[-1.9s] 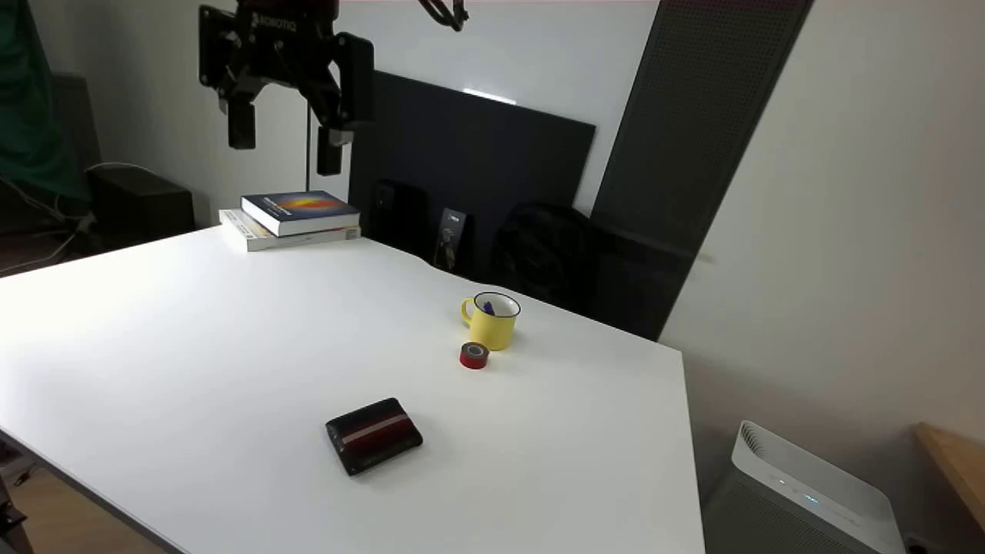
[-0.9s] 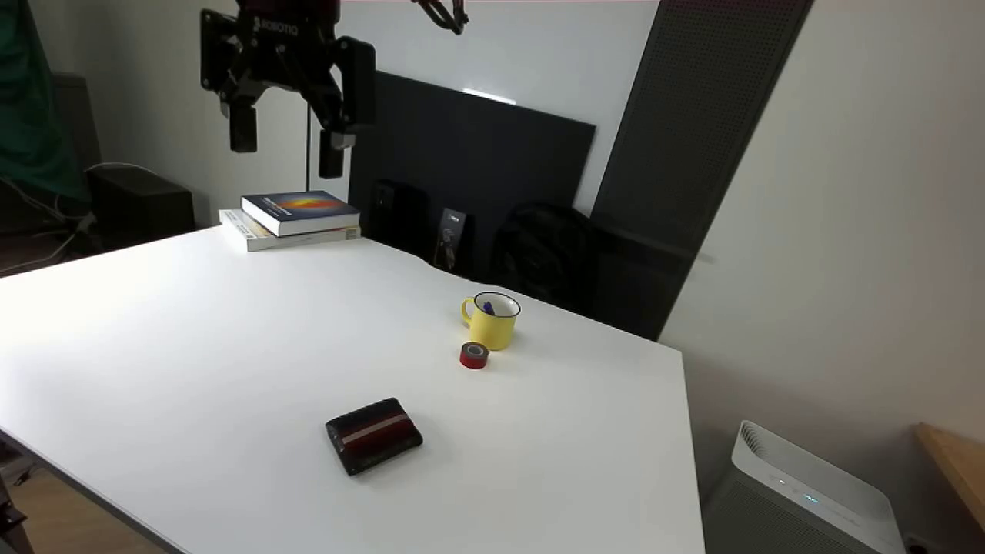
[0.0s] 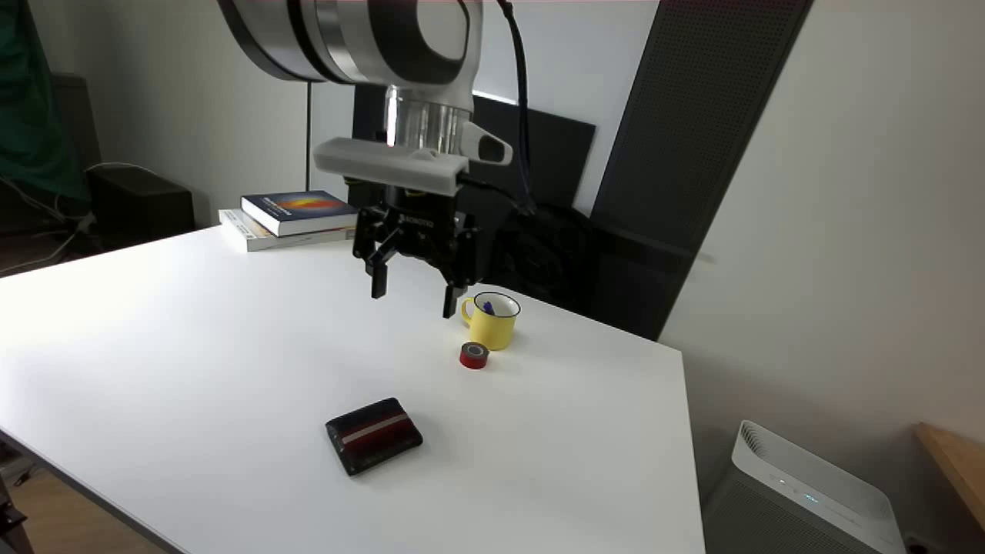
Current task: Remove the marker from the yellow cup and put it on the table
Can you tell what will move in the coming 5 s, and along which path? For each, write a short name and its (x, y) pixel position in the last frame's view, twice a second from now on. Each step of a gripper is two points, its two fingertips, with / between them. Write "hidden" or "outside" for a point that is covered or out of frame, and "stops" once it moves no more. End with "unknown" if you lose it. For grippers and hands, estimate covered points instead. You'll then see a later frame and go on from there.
gripper: (448, 313)/(384, 296) (523, 325)/(466, 313) (554, 323)/(505, 311) (535, 303)/(493, 291) (531, 306)/(490, 297) (534, 306)/(492, 297) (524, 316)/(483, 308) (519, 316)/(480, 308) (514, 320)/(477, 309) (519, 313)/(483, 301) (517, 314)/(490, 305)

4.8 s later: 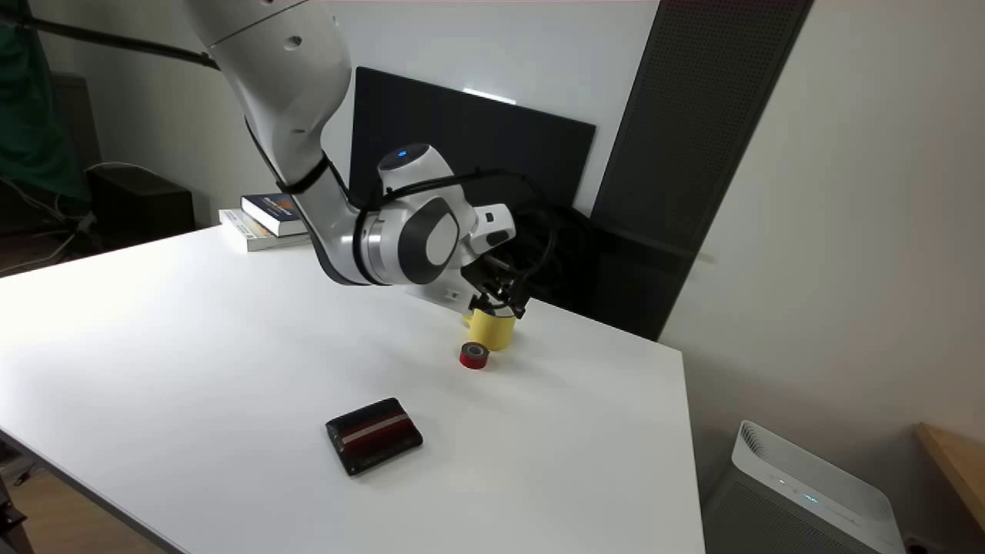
white marker with blue cap: hidden hidden hidden hidden (491, 315) (491, 315) (491, 313) (490, 291) (489, 270) (467, 254) (397, 260)
gripper: (520, 312)/(486, 301) (511, 316)/(496, 310) (502, 315)/(501, 315) (512, 318)/(491, 311) (526, 315)/(486, 300) (515, 313)/(484, 302) (500, 308)/(490, 305) (498, 302)/(489, 299) (501, 272)/(493, 269) (477, 245)/(468, 242) (401, 257)/(392, 253)

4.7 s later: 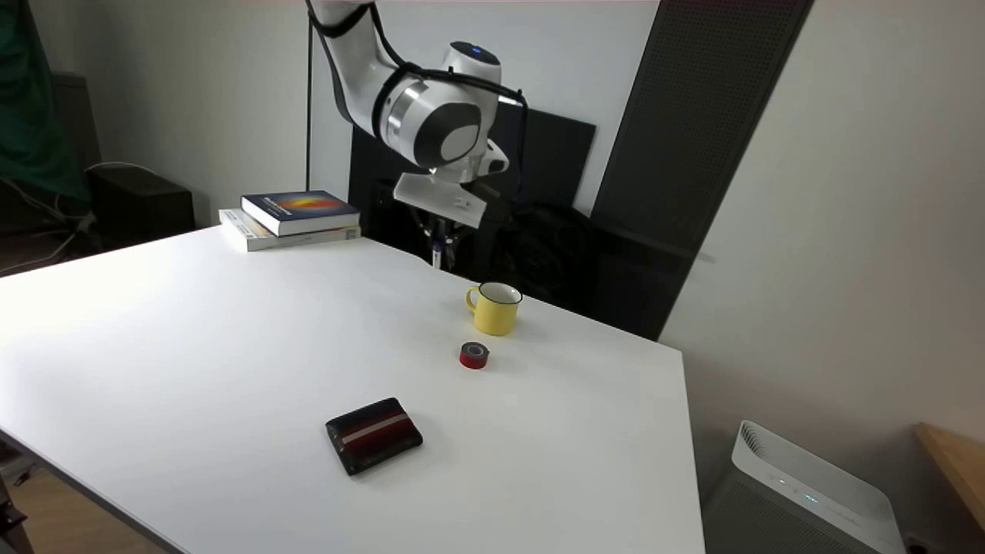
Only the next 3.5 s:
white marker with blue cap: (437, 251) (366, 269) (343, 309) (344, 324) (345, 338) stops
gripper: (445, 247)/(436, 244) (372, 266)/(363, 261) (354, 308)/(346, 300) (358, 336)/(351, 328) (365, 344)/(347, 328) (408, 341)/(367, 319) (448, 317)/(406, 305) (465, 315)/(423, 306)

